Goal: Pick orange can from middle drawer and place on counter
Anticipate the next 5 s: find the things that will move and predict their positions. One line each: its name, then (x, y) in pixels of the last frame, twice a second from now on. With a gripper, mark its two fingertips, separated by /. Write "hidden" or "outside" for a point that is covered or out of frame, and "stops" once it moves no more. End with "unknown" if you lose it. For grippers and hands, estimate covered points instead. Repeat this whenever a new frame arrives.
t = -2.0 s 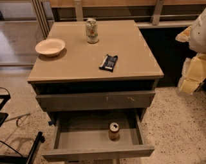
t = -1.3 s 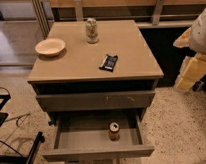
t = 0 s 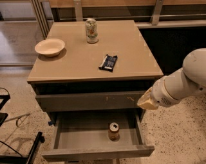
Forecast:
robot gripper: (137, 104)/(138, 102) (138, 108)/(139, 105) (137, 115)/(138, 112) (135, 123)/(135, 120) (132, 128)/(132, 126) (130, 132)/(131, 129) (126, 134)/(127, 130) (123, 142)/(124, 125) (120, 144)/(123, 123) (118, 144)/(121, 122) (116, 144)/(120, 120)

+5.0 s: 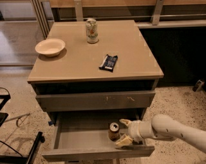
orange can: (114, 131) (114, 131) (114, 131) (114, 132) (113, 132) (113, 133) (113, 134) (115, 128) (118, 123) (120, 112) (121, 109)
robot gripper: (116, 144)/(120, 120) (114, 143)/(119, 120) (112, 142)/(117, 119) (110, 140)/(116, 120) (109, 139)/(114, 122) (108, 137)/(112, 123) (108, 137)/(111, 125) (110, 132)/(113, 119) (112, 127)/(116, 114) (113, 116)/(118, 101) (114, 112)/(118, 97)

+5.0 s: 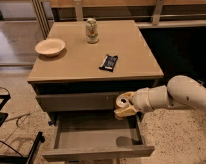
orange can: (121, 109) (124, 101) (130, 84) (134, 71) (132, 68) (130, 60) (129, 53) (132, 53) (134, 54) (134, 55) (134, 56)
robot gripper: (114, 112)/(118, 97) (117, 104)/(121, 89) (122, 86)/(128, 71) (126, 73)/(132, 57) (125, 70)/(132, 53) (122, 61)/(130, 45) (122, 53)/(130, 39) (124, 53)/(132, 40) (127, 53)/(134, 41) (127, 54)/(134, 42) (127, 55)/(135, 43)

